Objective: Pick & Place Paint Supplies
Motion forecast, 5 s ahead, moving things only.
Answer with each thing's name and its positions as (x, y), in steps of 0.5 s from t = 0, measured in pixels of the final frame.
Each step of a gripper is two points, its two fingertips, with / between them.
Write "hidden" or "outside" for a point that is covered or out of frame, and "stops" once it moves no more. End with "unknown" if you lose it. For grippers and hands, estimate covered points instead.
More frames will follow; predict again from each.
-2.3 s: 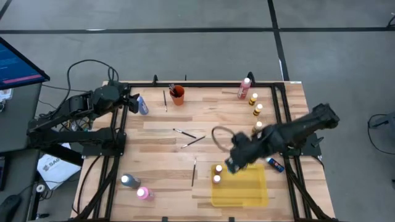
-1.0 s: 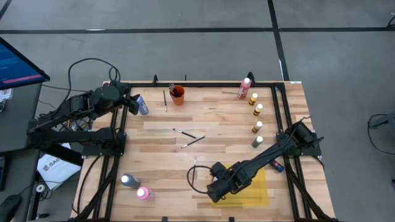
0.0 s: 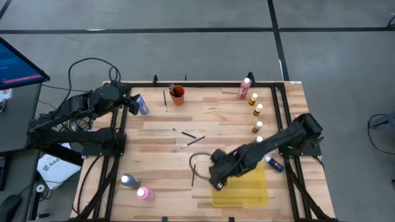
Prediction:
green paint bottle: (257, 142) (257, 142) (257, 142) (257, 142) (257, 142) (256, 141) (255, 141) (254, 141) (252, 141) (224, 161) (224, 197)
robot's right gripper: (217, 176)/(224, 169) (245, 145)/(255, 141) (255, 144)/(264, 142) (255, 140)/(264, 137) (252, 141)/(260, 138) (252, 138)/(261, 135) (252, 138)/(261, 136) (252, 140)/(259, 138) (250, 139)/(255, 138) (229, 157)/(232, 156) (229, 192)/(233, 191)

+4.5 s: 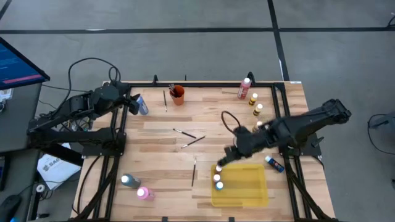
green paint bottle: (224, 161) (224, 197) hidden hidden hidden hidden hidden hidden hidden (217, 197) (217, 197)
robot's right gripper: (229, 157)/(232, 156) (229, 192)/(233, 191) (226, 195)/(229, 191) (224, 197)/(227, 193) (219, 198)/(222, 194) (218, 197)/(221, 192) (215, 198)/(219, 192) (213, 192)/(218, 186) (231, 162)/(237, 158) (257, 156)/(264, 151) (268, 156)/(274, 152)

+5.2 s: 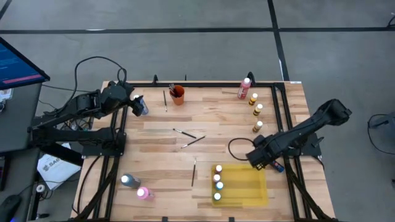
navy paint bottle: (275, 164) (275, 164) (273, 164) (272, 165) (270, 165) (269, 165) (269, 165) (265, 158) (257, 150) (241, 152) (242, 159)
robot's right gripper: (266, 158)/(272, 153) (266, 162)/(271, 157) (265, 161)/(271, 156) (266, 160)/(269, 158) (263, 158)/(265, 156) (261, 158)/(265, 155) (260, 160)/(265, 156) (261, 154)/(264, 151) (248, 137)/(251, 135) (233, 145)/(235, 142) (245, 155)/(247, 151)

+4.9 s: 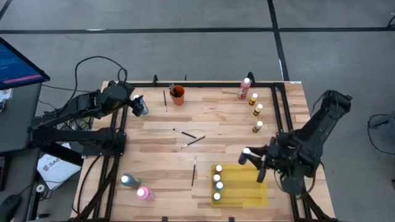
navy paint bottle: (244, 157) (236, 167) (228, 170) (225, 170) (226, 171) (227, 171) (228, 171) (228, 171) (226, 172) (224, 172) (223, 172)
robot's right gripper: (244, 152)/(245, 148) (237, 164)/(239, 160) (228, 167)/(230, 164) (223, 168)/(226, 163) (221, 167)/(225, 161) (220, 168)/(224, 161) (229, 170)/(229, 170) (237, 176)/(237, 176) (228, 171)/(228, 171) (226, 168)/(226, 168) (230, 177)/(230, 177)

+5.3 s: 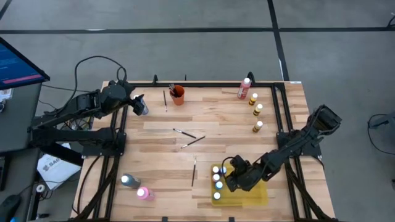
ochre paint bottle: (257, 127) (257, 127) (257, 127) (257, 127) (257, 127) (257, 127) (257, 127) (256, 125) (238, 140) (233, 174) hidden
robot's right gripper: (226, 178)/(226, 178) (219, 187)/(219, 187) (220, 183)/(220, 183) (241, 152)/(241, 152) (255, 119)/(263, 117) (255, 125)/(263, 122) (253, 126)/(260, 123) (255, 123)/(259, 122) (239, 133)/(243, 131) (239, 174)/(243, 172) (228, 181)/(231, 178)

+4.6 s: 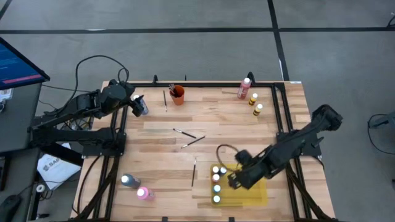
ochre paint bottle: (233, 182) hidden hidden hidden hidden (221, 179) stops
yellow paint bottle: (257, 110) (257, 110) (257, 110) (257, 110) (257, 110) (257, 110) (257, 110) (257, 110) (255, 113) (244, 123) (234, 134)
robot's right gripper: (236, 179)/(240, 176) (228, 180)/(232, 177) (222, 178)/(226, 175) (221, 177)/(225, 174) (218, 176)/(224, 171) (227, 154)/(234, 148) (237, 109)/(245, 106) (258, 111)/(266, 109) (255, 109)/(263, 106) (256, 108)/(260, 107) (245, 112)/(250, 111)

